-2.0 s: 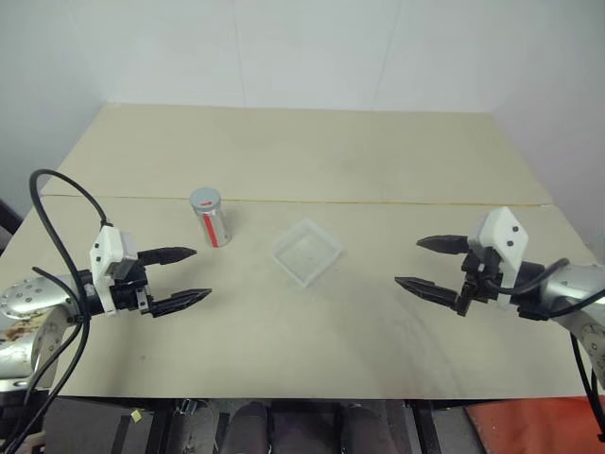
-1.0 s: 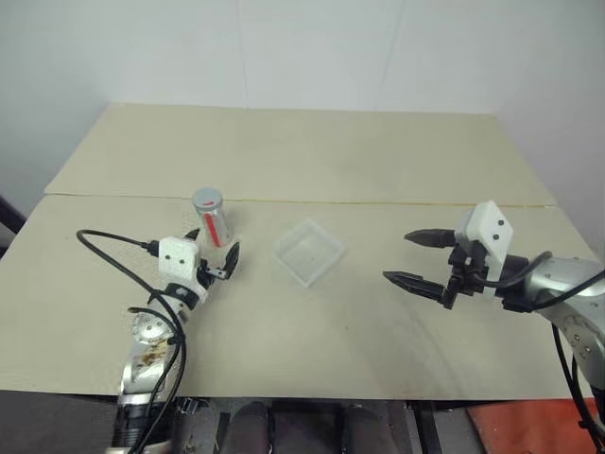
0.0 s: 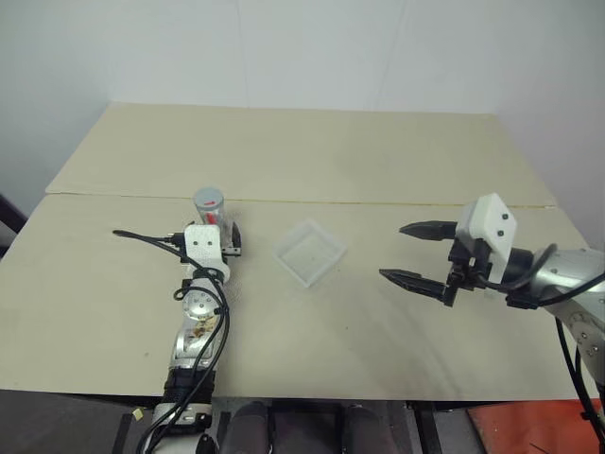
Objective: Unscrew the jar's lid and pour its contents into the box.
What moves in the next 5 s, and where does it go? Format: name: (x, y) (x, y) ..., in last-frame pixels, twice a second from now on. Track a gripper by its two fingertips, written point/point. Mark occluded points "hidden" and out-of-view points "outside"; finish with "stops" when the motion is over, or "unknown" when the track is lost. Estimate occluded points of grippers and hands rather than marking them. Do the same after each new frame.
clear jar with red stripe: (214, 222) (215, 222) (217, 221) (220, 211) (227, 192) (244, 206) (261, 220) (262, 221) (268, 238) (260, 242) (252, 231)
gray lid with red arrow: (208, 199) (210, 199) (212, 199) (215, 189) (220, 171) (239, 182) (258, 194) (259, 195) (270, 214) (261, 217) (251, 205)
left gripper: (194, 220)/(234, 221) (198, 216)/(234, 217) (204, 213)/(234, 214) (210, 203)/(239, 207) (225, 188)/(253, 199) (251, 202)/(270, 222) (278, 217)/(286, 245) (279, 218)/(287, 245) (282, 235)/(290, 268) (277, 239)/(284, 272) (268, 227)/(279, 258)
right gripper: (399, 231)/(379, 270) (398, 232)/(378, 273) (399, 233)/(379, 275) (392, 227)/(373, 270) (368, 209)/(348, 254) (315, 187)/(291, 228) (263, 166)/(234, 201) (253, 175)/(232, 203) (253, 194)/(253, 231) (243, 199)/(250, 241) (252, 184)/(244, 231)

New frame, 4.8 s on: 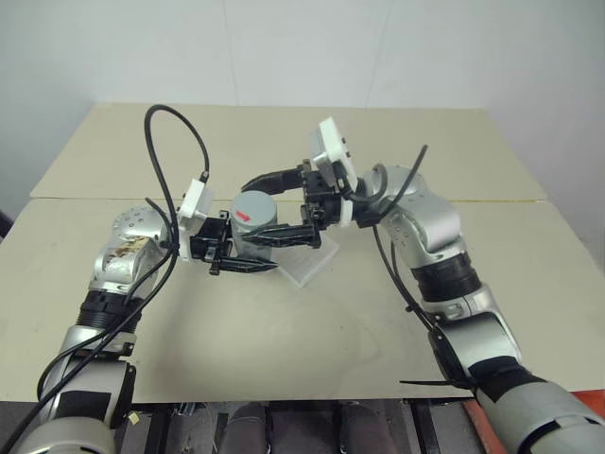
clear jar with red stripe: (253, 236) (251, 223) (254, 222) (254, 222) (253, 222) (251, 224) (256, 237) (258, 255) (246, 249) (240, 231) (252, 221)
gray lid with red arrow: (253, 210) (248, 199) (251, 196) (251, 195) (251, 196) (249, 197) (256, 211) (260, 228) (245, 221) (237, 203) (250, 195)
left gripper: (270, 233)/(279, 265) (266, 219)/(279, 247) (268, 217)/(281, 244) (267, 215)/(279, 242) (266, 215)/(278, 243) (265, 216)/(278, 245) (271, 231)/(281, 263) (277, 252)/(281, 286) (265, 245)/(270, 279) (253, 223)/(267, 252) (262, 214)/(277, 241)
right gripper: (241, 189)/(241, 237) (269, 176)/(249, 221) (252, 170)/(225, 209) (259, 172)/(231, 209) (261, 172)/(232, 209) (252, 175)/(229, 207) (248, 190)/(242, 224) (241, 207)/(256, 248) (250, 192)/(261, 237) (272, 158)/(259, 202) (262, 156)/(237, 195)

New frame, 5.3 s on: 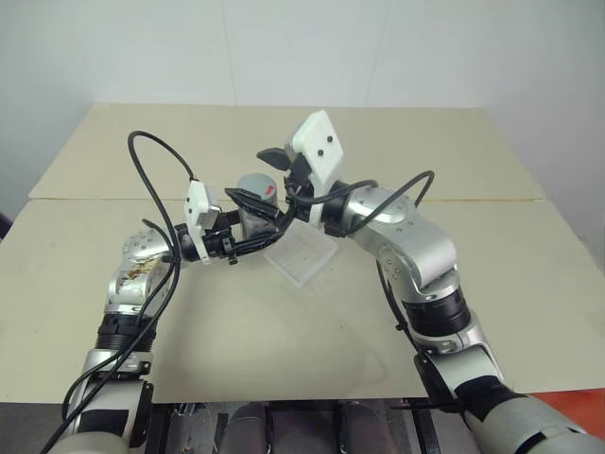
right gripper: (256, 155)/(224, 190) (265, 162)/(233, 198) (268, 160)/(239, 197) (272, 160)/(242, 196) (258, 160)/(228, 196) (256, 168)/(227, 201) (270, 171)/(241, 205) (285, 175)/(256, 208) (293, 180)/(268, 215) (252, 163)/(223, 198) (256, 163)/(228, 194)

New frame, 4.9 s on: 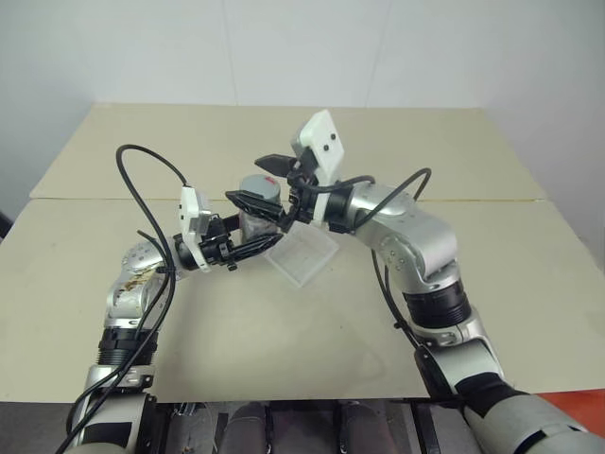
right gripper: (253, 163)/(225, 194) (268, 165)/(240, 197) (275, 171)/(249, 202) (285, 174)/(257, 207) (268, 169)/(242, 206) (261, 161)/(233, 194) (272, 165)/(244, 196) (280, 169)/(252, 201) (286, 174)/(259, 206) (295, 179)/(270, 212) (274, 167)/(247, 198)

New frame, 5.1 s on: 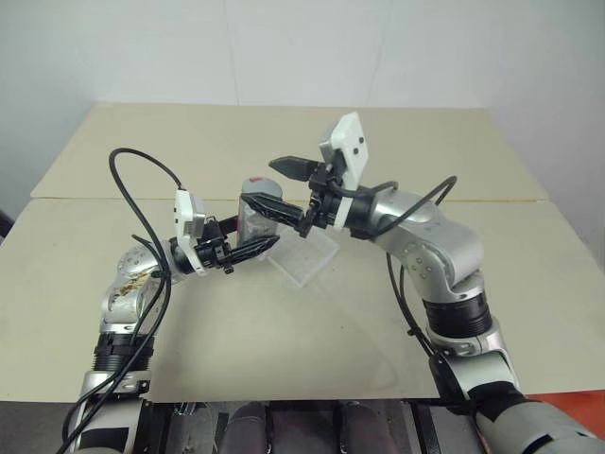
gray lid with red arrow: (262, 192) (263, 191) (269, 192) (268, 192) (267, 191) (256, 183) (255, 185) (256, 185) (257, 185) (254, 188) (250, 195)
right gripper: (268, 164)/(240, 195) (263, 164)/(235, 195) (278, 167)/(251, 200) (285, 173)/(258, 204) (291, 176)/(264, 207) (282, 161)/(257, 187) (264, 156)/(237, 183) (255, 166)/(230, 191) (252, 168)/(230, 190) (248, 171)/(229, 195) (243, 177)/(224, 202)

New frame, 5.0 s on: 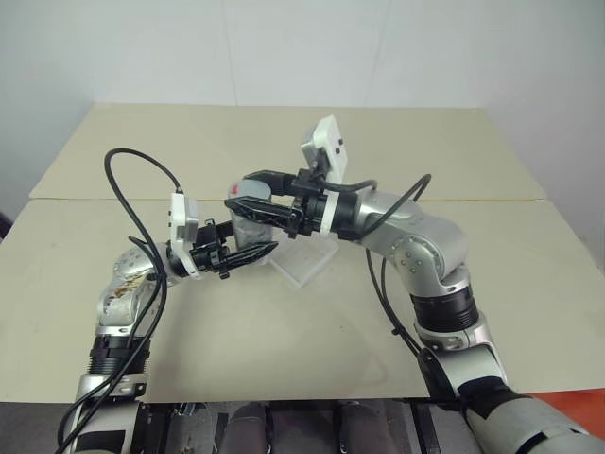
clear jar with red stripe: (251, 223) (257, 233) (259, 244) (261, 256) (232, 201) (229, 185) (236, 180) (283, 150) (296, 170) (300, 180) (270, 156)
gray lid with red arrow: (250, 195) (255, 205) (258, 208) (282, 196) (362, 209) (385, 249) (389, 251) (394, 252) stops
left gripper: (262, 219)/(279, 243) (268, 228)/(283, 254) (271, 240)/(283, 268) (270, 250)/(280, 279) (242, 195)/(257, 221) (239, 180)/(256, 202) (246, 173)/(259, 189) (291, 142)/(294, 126) (308, 162)/(313, 153) (313, 172)/(317, 166) (275, 149)/(271, 131)
right gripper: (243, 177)/(224, 202) (244, 187)/(232, 215) (244, 189)/(237, 220) (266, 178)/(263, 215) (358, 197)/(338, 212) (388, 236)/(365, 246) (393, 238)/(365, 254) (366, 247)/(356, 280) (371, 239)/(360, 269) (374, 230)/(361, 258) (371, 219)/(357, 245)

